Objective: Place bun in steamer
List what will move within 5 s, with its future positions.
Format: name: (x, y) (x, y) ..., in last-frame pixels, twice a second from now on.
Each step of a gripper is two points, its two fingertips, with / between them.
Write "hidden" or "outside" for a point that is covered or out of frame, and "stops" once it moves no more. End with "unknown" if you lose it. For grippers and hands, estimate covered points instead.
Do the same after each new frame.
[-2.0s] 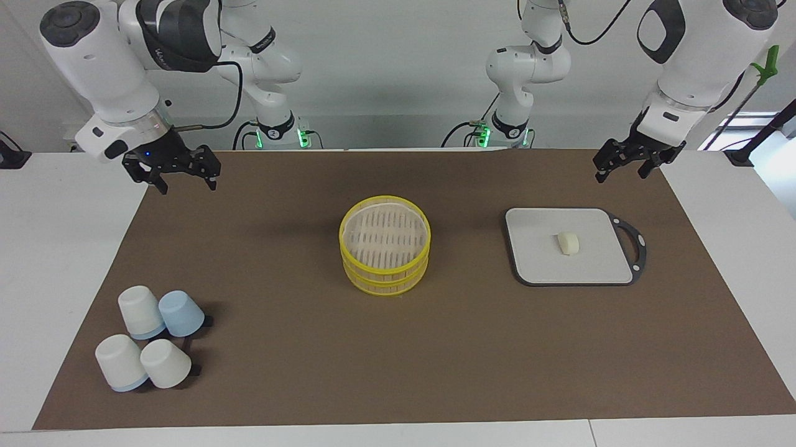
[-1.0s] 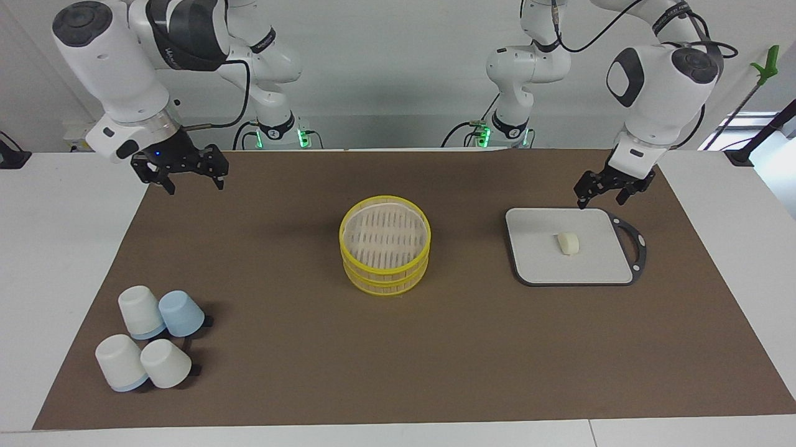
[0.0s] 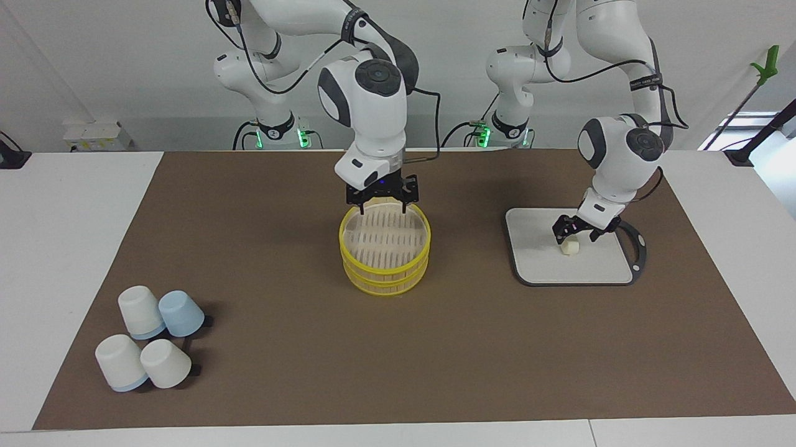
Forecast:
small white bun: (568, 243) (569, 244) (570, 245) (573, 244) (573, 238) (525, 225) (442, 218) (403, 231) (390, 245) stops
yellow-rimmed steamer lid: (386, 236) (386, 236) (386, 236) (383, 235) (365, 232) (305, 246) (246, 267) stops
robot's left gripper: (561, 243)/(591, 240) (558, 246)/(586, 243) (558, 246)/(579, 244) (566, 245)/(580, 244) (565, 239)/(578, 237) (516, 227)/(530, 222) (429, 220)/(443, 213) (380, 238)/(394, 233) (381, 249)/(394, 243) (382, 253)/(396, 247) (377, 257)/(406, 244)
robot's right gripper: (365, 213)/(402, 212) (402, 223)/(437, 223) (410, 232)/(442, 232) (414, 237)/(429, 237) (413, 231)/(417, 231) (351, 237)/(356, 236) (299, 252)/(304, 251) stops

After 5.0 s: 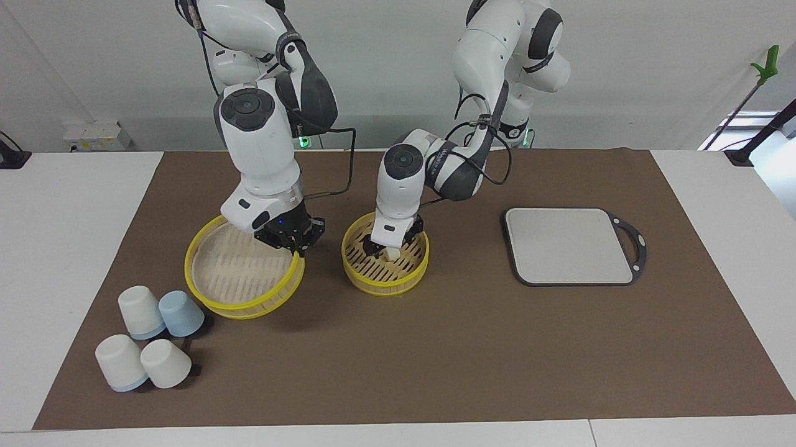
yellow-rimmed steamer lid: (245, 264) (255, 263) (300, 247) (355, 242) (377, 241) (380, 241) (384, 237) stops
robot's left gripper: (377, 257)/(406, 244) (430, 244)/(459, 225) (570, 218)/(599, 202) (595, 176)/(630, 167) (591, 167)/(628, 161) (595, 170)/(634, 165) (592, 171)/(632, 167) stops
robot's right gripper: (297, 255)/(301, 255) (306, 256)/(310, 256) (356, 241)/(360, 241) (401, 243)/(405, 243) (420, 243)/(424, 243) (422, 245)/(426, 245) (427, 241)/(431, 241) (427, 244)/(431, 244) (423, 243)/(435, 244) (338, 227)/(381, 227) (209, 209)/(256, 204)

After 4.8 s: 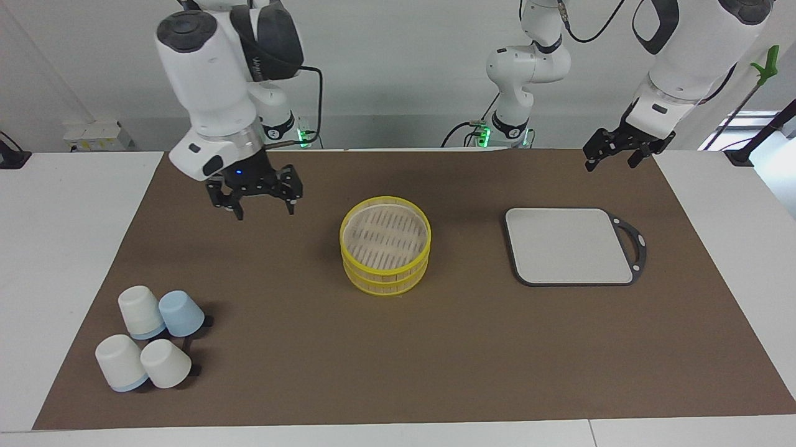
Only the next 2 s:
robot's right gripper: (241, 217)/(288, 211) (190, 207)/(235, 203) (181, 203)/(225, 200) stops

